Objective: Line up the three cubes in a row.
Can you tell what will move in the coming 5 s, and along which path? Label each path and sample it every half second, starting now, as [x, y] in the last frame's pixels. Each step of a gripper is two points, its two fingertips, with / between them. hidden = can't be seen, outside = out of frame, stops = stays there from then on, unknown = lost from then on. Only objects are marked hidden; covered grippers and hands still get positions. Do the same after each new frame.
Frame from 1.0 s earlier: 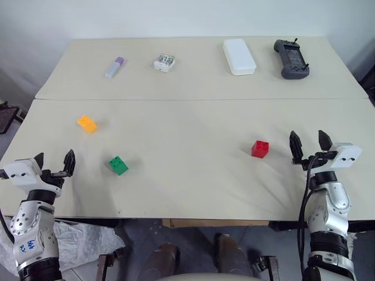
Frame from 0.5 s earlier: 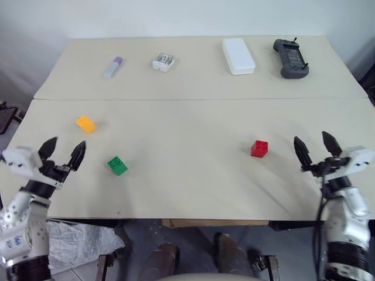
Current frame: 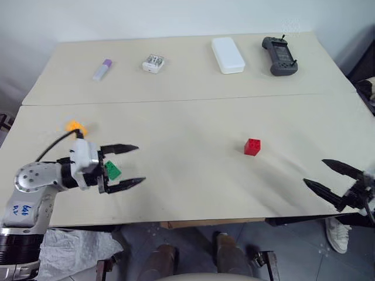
red toy brick: [253, 147] [255, 149] [236, 147] [213, 146] [207, 153] [204, 152] [208, 152] [208, 152] [216, 153] [209, 152] [210, 152]
green toy brick: [111, 170] hidden hidden hidden hidden [103, 174] [107, 172] [107, 172] [126, 153] [170, 146] [171, 151]
yellow toy brick: [76, 129] [77, 128] [72, 130] [68, 132] [67, 132] [65, 133] [71, 131] [70, 131] [82, 126] [71, 130] [73, 129]
left gripper: [139, 148]/[146, 178] [156, 153]/[161, 183] [153, 155]/[159, 185] [150, 157]/[158, 186] [125, 152]/[137, 179] [96, 148]/[114, 172] [47, 205]/[70, 219] [98, 164]/[117, 181] [120, 152]/[134, 159] [169, 142]/[174, 155] [158, 146]/[164, 162]
right gripper: [303, 179]/[322, 160] [260, 155]/[265, 131] [235, 156]/[239, 137] [209, 153]/[211, 139] [209, 161]/[209, 140] [214, 161]/[212, 133] [234, 167]/[233, 136] [243, 179]/[242, 149] [245, 186]/[247, 155] [249, 184]/[254, 154] [246, 182]/[253, 152]

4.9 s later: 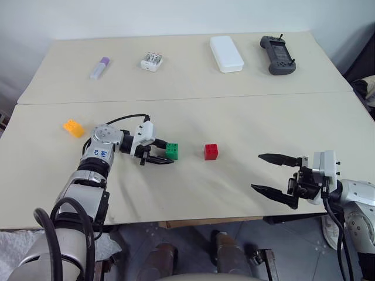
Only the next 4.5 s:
yellow toy brick: [74, 128] [68, 132] [73, 129] [75, 128] [75, 128] hidden [97, 118] [124, 141] [129, 148] [128, 151]
left gripper: [171, 146]/[174, 162] [108, 145]/[125, 163] [49, 171]/[77, 177] [47, 153]/[76, 149] [65, 127]/[88, 122] [70, 126]/[85, 120] [86, 122]/[100, 120] [121, 137]/[127, 147] [119, 142]/[123, 159] [104, 146]/[110, 170]
right gripper: [251, 185]/[258, 156] [229, 168]/[235, 139] [213, 161]/[218, 131] [209, 162]/[214, 132] [209, 162]/[215, 133] [210, 162]/[216, 134] [219, 162]/[227, 135] [230, 165]/[240, 137] [238, 170]/[246, 141] [246, 175]/[253, 146]

